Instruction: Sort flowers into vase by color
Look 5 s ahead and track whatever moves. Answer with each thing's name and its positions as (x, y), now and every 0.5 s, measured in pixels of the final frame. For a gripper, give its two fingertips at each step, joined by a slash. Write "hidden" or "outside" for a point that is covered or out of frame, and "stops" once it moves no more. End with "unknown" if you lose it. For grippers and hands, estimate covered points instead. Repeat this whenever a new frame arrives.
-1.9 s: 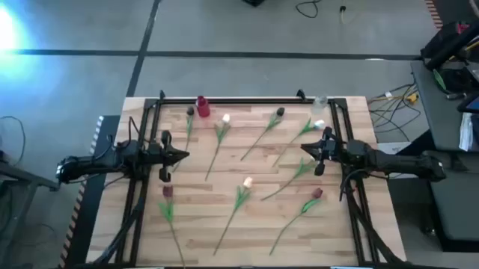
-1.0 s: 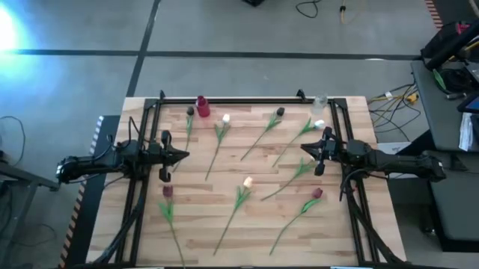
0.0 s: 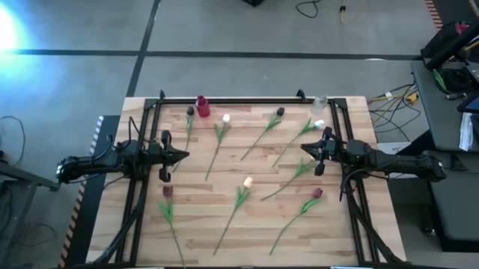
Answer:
white tulip: (301, 135) (301, 135) (301, 135) (301, 135) (301, 135) (301, 135) (300, 133) (297, 124) (303, 111) (323, 94) (339, 84)
robot's right gripper: (300, 148)/(300, 147) (301, 144)/(301, 144) (295, 150)/(295, 149) (296, 138)/(296, 138) (295, 139)/(297, 139) (293, 132)/(298, 136) (296, 132)/(299, 135) (298, 128)/(298, 128) (292, 105)/(292, 105) (316, 81)/(316, 81) (337, 75)/(337, 75)

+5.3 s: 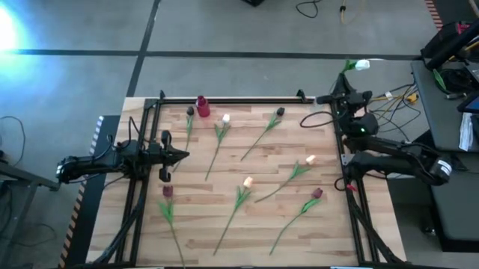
white tulip: (346, 84) (342, 78) (339, 77) (331, 72) (325, 69) (328, 70) (331, 71) (330, 78) (328, 84) (323, 86) (319, 85)
robot's right gripper: (340, 73)/(340, 73) (339, 69)/(339, 69) (335, 69)/(335, 69) (320, 60)/(320, 60) (324, 60)/(324, 60) (329, 62)/(329, 62) (329, 67)/(330, 67) (330, 72)/(332, 72) (326, 75)/(334, 76) (321, 78)/(328, 78) (310, 82)/(314, 80)

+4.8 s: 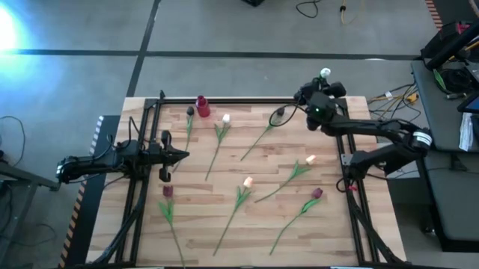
white tulip: (320, 86) (317, 83) (317, 84) (318, 89) (318, 94) stops
robot's right gripper: (318, 79)/(323, 77) (310, 81)/(314, 80) (320, 80)/(329, 78) (325, 81)/(335, 79) (329, 86)/(338, 83) (323, 88)/(332, 85) (326, 94)/(333, 89) (314, 112)/(314, 112) (284, 137)/(284, 137) (273, 152)/(273, 151) (265, 154)/(265, 154)

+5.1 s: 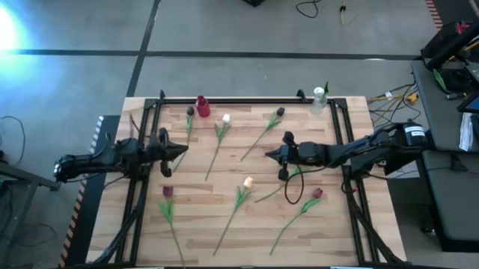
black tulip: (187, 135) (187, 135) (187, 135) (187, 135) (187, 135) (183, 130) (189, 103) (195, 77) (195, 64) (192, 62) (189, 65)
robot's left gripper: (188, 147)/(188, 147) (192, 150)/(192, 150) (188, 139)/(191, 141) (185, 129)/(191, 132) (190, 126)/(194, 128) (186, 130)/(186, 130) (191, 108)/(191, 108) (198, 75)/(198, 75) (197, 60)/(197, 60) (193, 59)/(193, 59) (191, 66)/(191, 66)
robot's right gripper: (265, 155)/(265, 154) (263, 161)/(263, 161) (262, 161)/(262, 161) (263, 161)/(263, 161) (262, 161)/(262, 161) (261, 160)/(261, 160) (260, 159)/(260, 159) (260, 149)/(260, 149) (255, 145)/(255, 145) stops

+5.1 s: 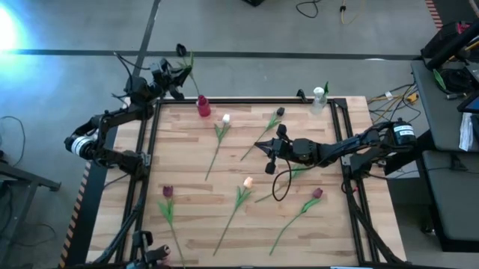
black tulip: (189, 66) (193, 72) (195, 80) (194, 89) (192, 99) (197, 104) stops
robot's left gripper: (191, 67)/(191, 67) (195, 72)/(195, 72) (196, 76)/(198, 81) (193, 83)/(196, 90) (189, 101)/(192, 107) (193, 114)/(195, 119) (198, 128)/(199, 129) (200, 129)/(200, 129) stops
robot's right gripper: (254, 144)/(254, 144) (254, 144)/(254, 144) (255, 143)/(255, 143) (253, 141)/(253, 141) (252, 136)/(252, 136) (261, 136)/(261, 136) (274, 141)/(274, 141) (291, 151)/(291, 151) (300, 168)/(303, 168) (298, 168)/(307, 172) (296, 170)/(303, 174)

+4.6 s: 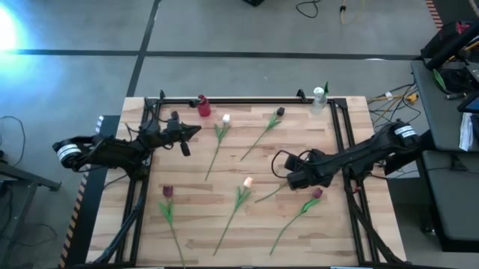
pale pink tulip: (293, 176) (294, 175) (289, 159) (290, 128) (300, 97) (311, 67) (319, 45) (318, 51) stops
robot's right gripper: (298, 167)/(307, 172) (297, 169)/(302, 172) (293, 158)/(293, 158) (285, 121)/(285, 121) (275, 96)/(275, 96) (311, 45)/(311, 45) (319, 37)/(319, 37) (317, 47)/(317, 47) stops

